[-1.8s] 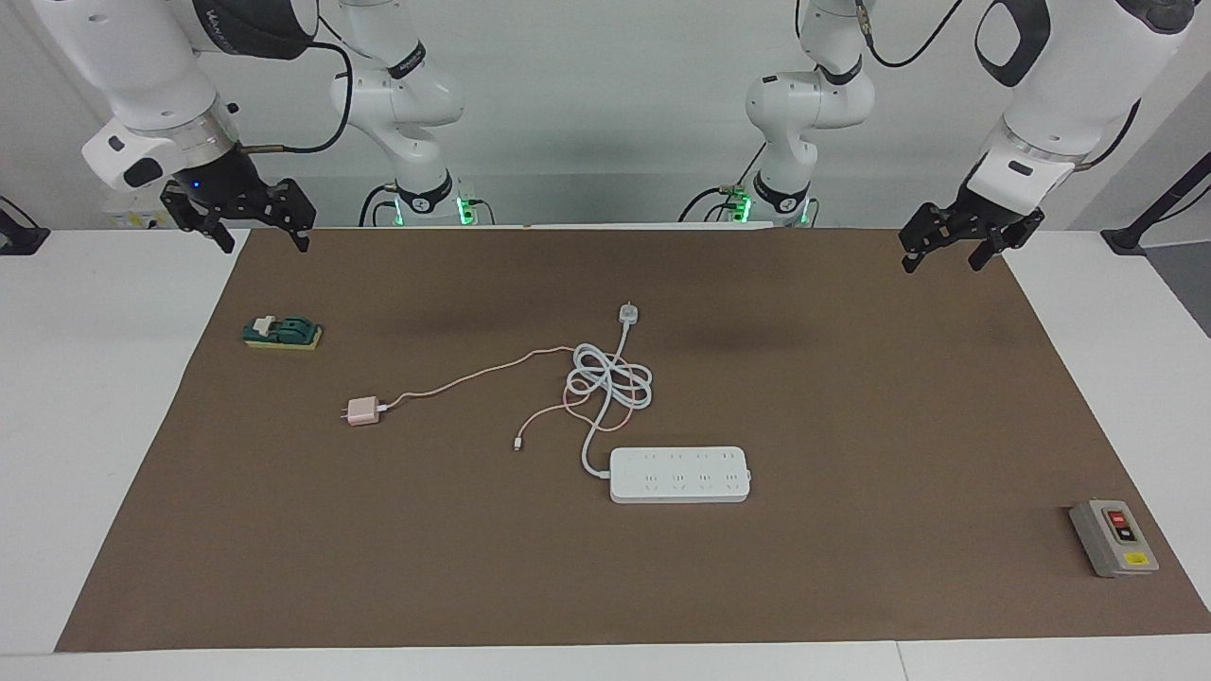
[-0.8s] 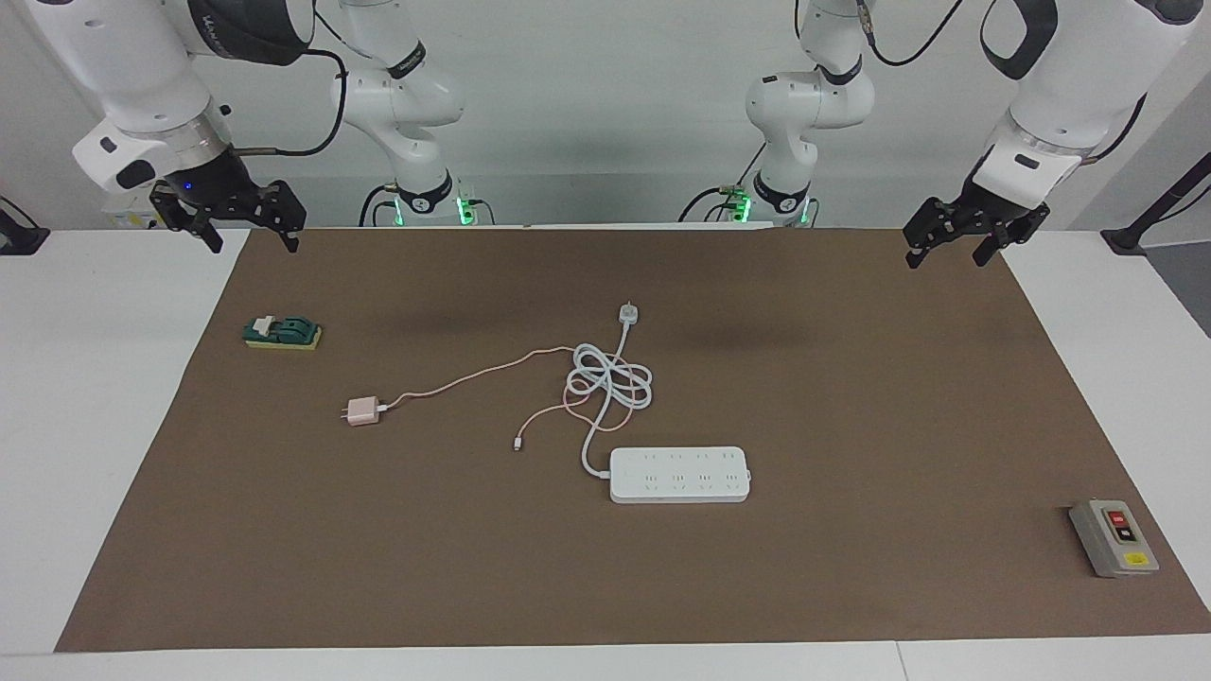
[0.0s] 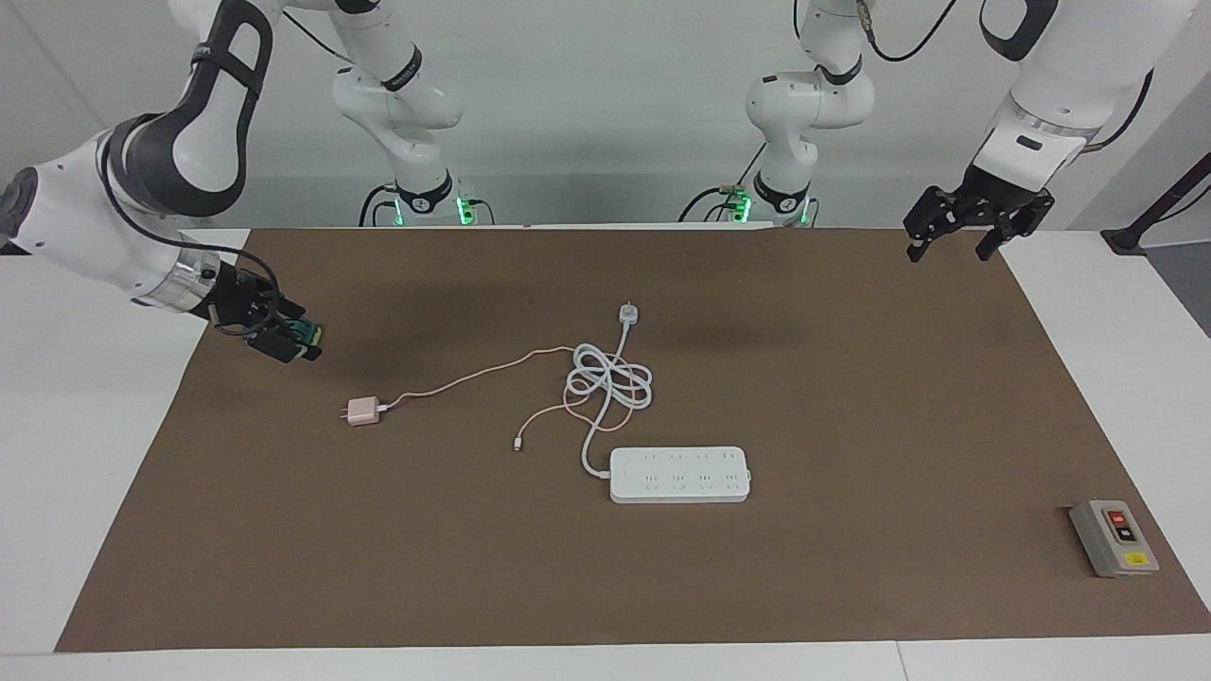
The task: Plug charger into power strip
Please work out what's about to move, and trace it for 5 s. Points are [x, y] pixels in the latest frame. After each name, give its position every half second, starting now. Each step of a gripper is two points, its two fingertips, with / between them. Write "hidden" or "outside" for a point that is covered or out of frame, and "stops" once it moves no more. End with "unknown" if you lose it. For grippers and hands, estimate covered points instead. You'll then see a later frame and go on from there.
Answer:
pink charger with cable: [361, 411] [361, 411] [361, 411] [361, 411] [361, 411] [361, 411] [367, 412] [435, 386] [519, 346] [604, 329] [656, 335]
robot's left gripper: [917, 256]/[980, 254] [886, 258]/[952, 259] [857, 246]/[918, 255] [817, 217]/[866, 239] [804, 220]/[812, 255] [812, 271]/[795, 304] [795, 281]/[773, 316] [775, 296]/[757, 330] [740, 305]/[729, 338] [724, 307]/[717, 343] [723, 314]/[714, 353]
robot's right gripper: [298, 313]/[316, 349] [324, 338]/[331, 381] [350, 363]/[353, 408] [355, 377]/[357, 422] [358, 389]/[361, 433] [364, 405]/[365, 427] [367, 407]/[368, 429] [425, 386]/[429, 410] [514, 337]/[519, 363] [606, 323]/[613, 348] [663, 328]/[668, 353]

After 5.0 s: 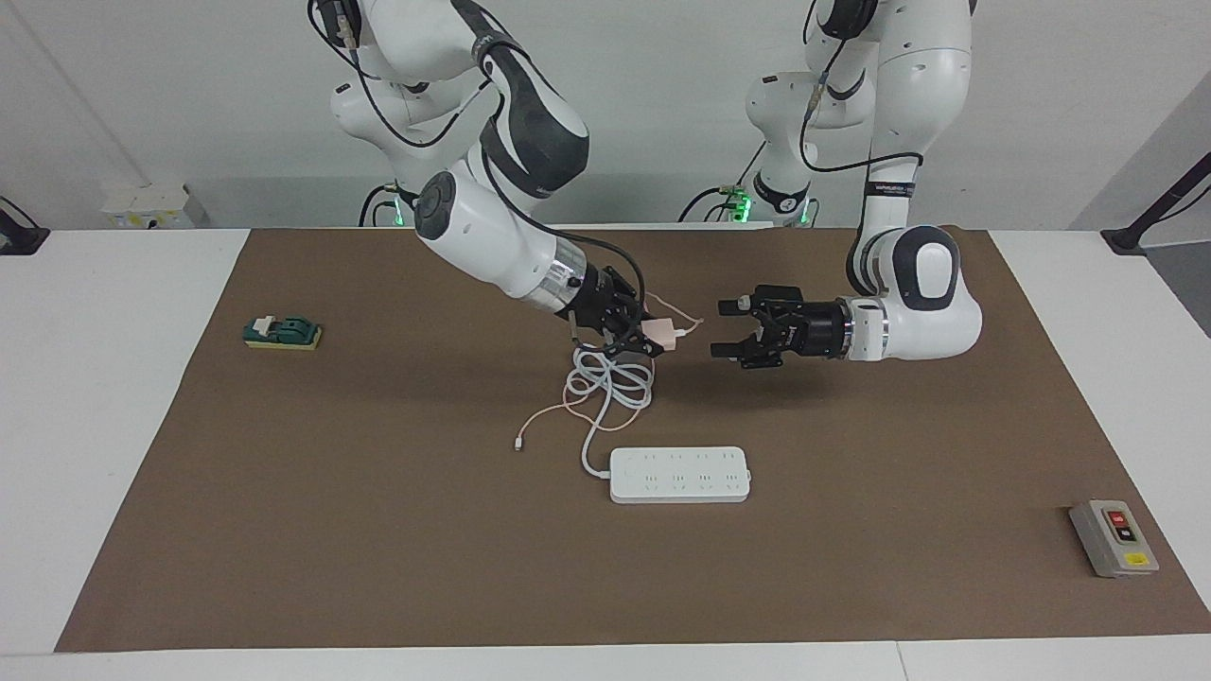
pink charger with cable: [657, 335] [687, 342] stops
robot's left gripper: [723, 314]/[714, 353] [721, 319]/[712, 359] [725, 327]/[715, 359] [716, 335]/[707, 366] [714, 333]/[704, 364] [716, 319]/[707, 349] [720, 327]/[712, 357] [716, 334]/[708, 363] [706, 334]/[698, 363] [700, 342]/[694, 365] [694, 348]/[692, 359]
robot's right gripper: [664, 328]/[668, 353] [683, 335]/[688, 361] stops

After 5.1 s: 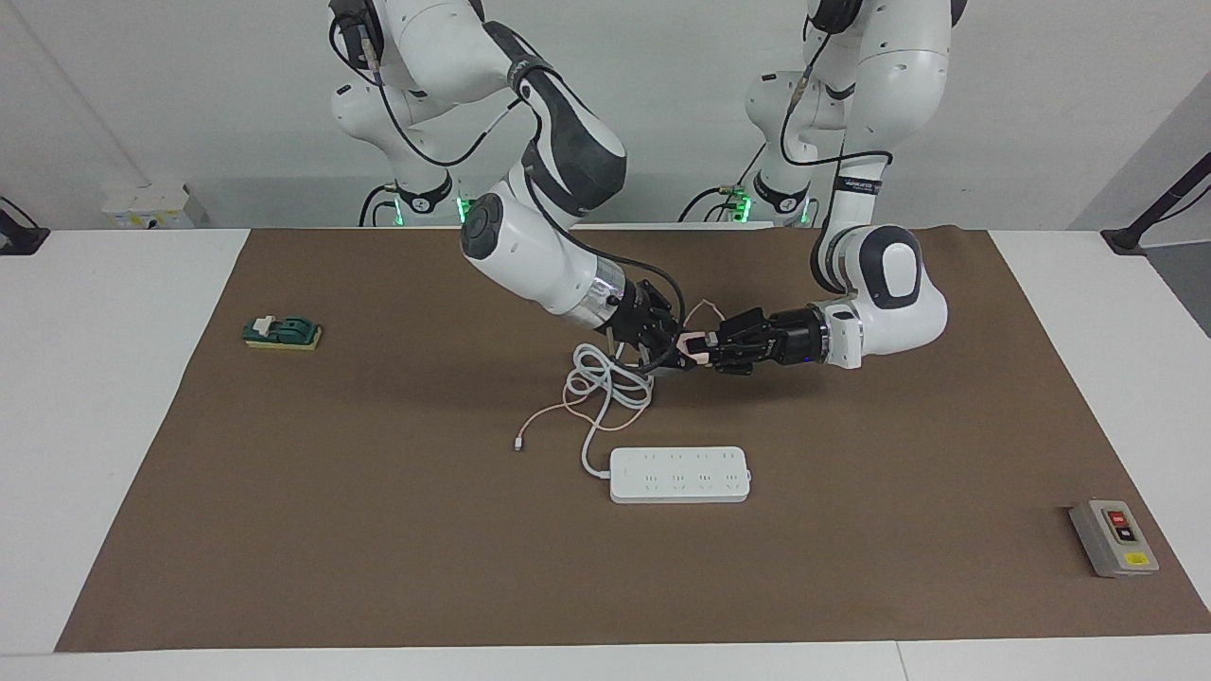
pink charger with cable: [693, 346] [694, 348] [773, 370] [831, 359] [878, 334] [902, 319] [893, 323] [826, 357] [769, 400] [768, 436] [755, 453]
robot's left gripper: [694, 348]/[692, 359] [698, 350]/[697, 362] [774, 369]/[780, 381] [844, 339]/[857, 344] [884, 319]/[898, 317] [905, 327]/[914, 318] [901, 333]/[902, 318] [818, 366]/[812, 349] [776, 423]/[772, 406] [787, 447]/[781, 430] [769, 464]/[764, 447]
robot's right gripper: [686, 340]/[691, 365] [681, 327]/[689, 374] [669, 331]/[675, 384] [582, 341]/[579, 399] [498, 348]/[504, 399] [406, 339]/[449, 364] [299, 323]/[371, 323] [245, 264]/[322, 256] [251, 241]/[322, 234] stops

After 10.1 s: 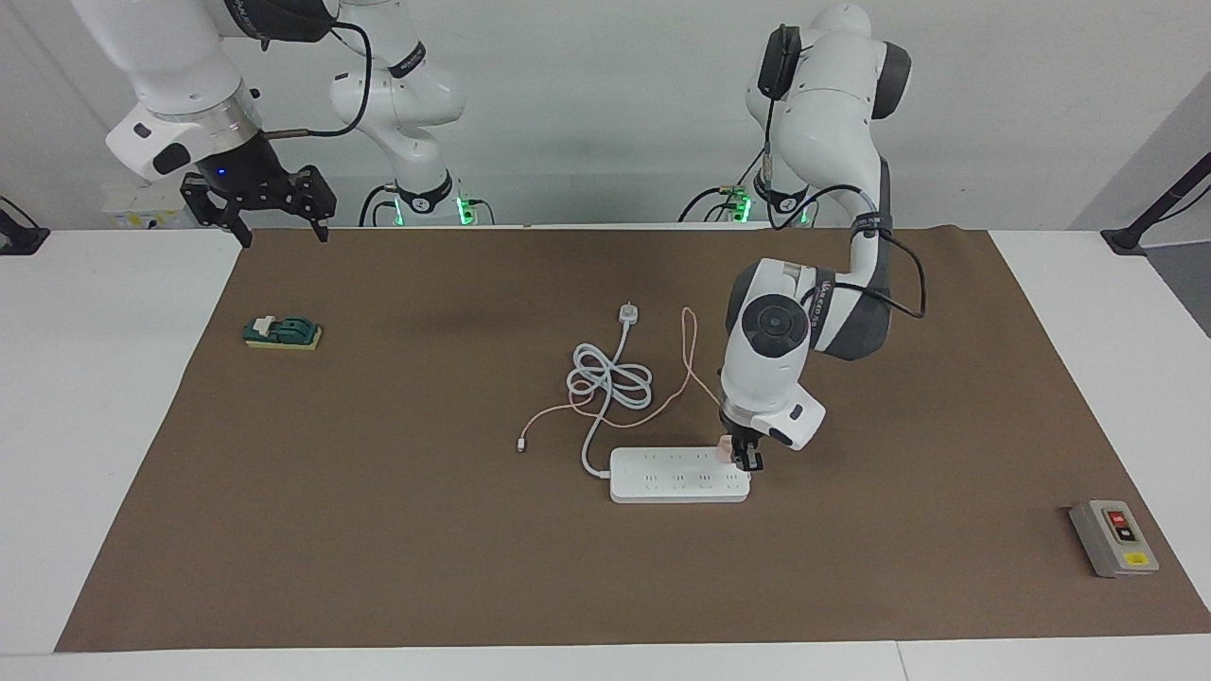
robot's left gripper: [739, 457]/[735, 441] [739, 457]/[735, 441] [738, 458]/[735, 442] [738, 458]/[735, 442] [757, 458]/[749, 414] [835, 415]/[834, 371] [957, 364]/[980, 331] [990, 295]/[1029, 277] [964, 245]/[1006, 230] [929, 259]/[988, 250] [924, 245]/[984, 237]

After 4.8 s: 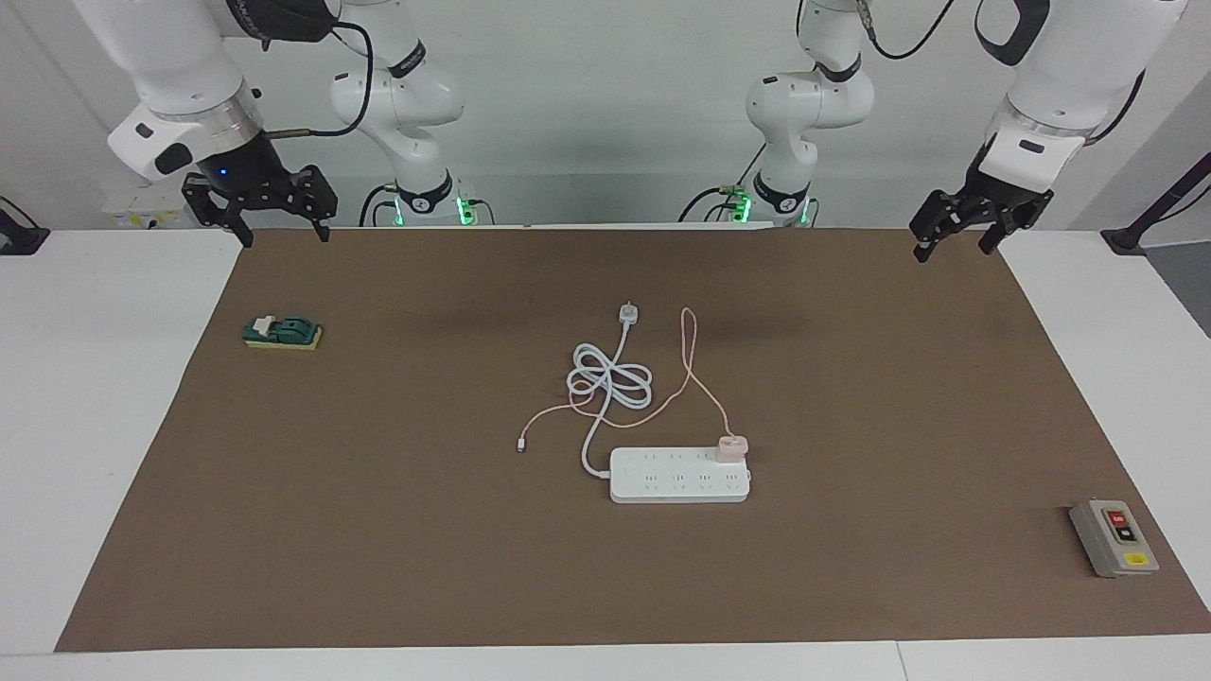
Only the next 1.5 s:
robot's left gripper: [923, 253]/[983, 245] [916, 236]/[977, 229] [913, 234]/[977, 232] [903, 229]/[964, 228]

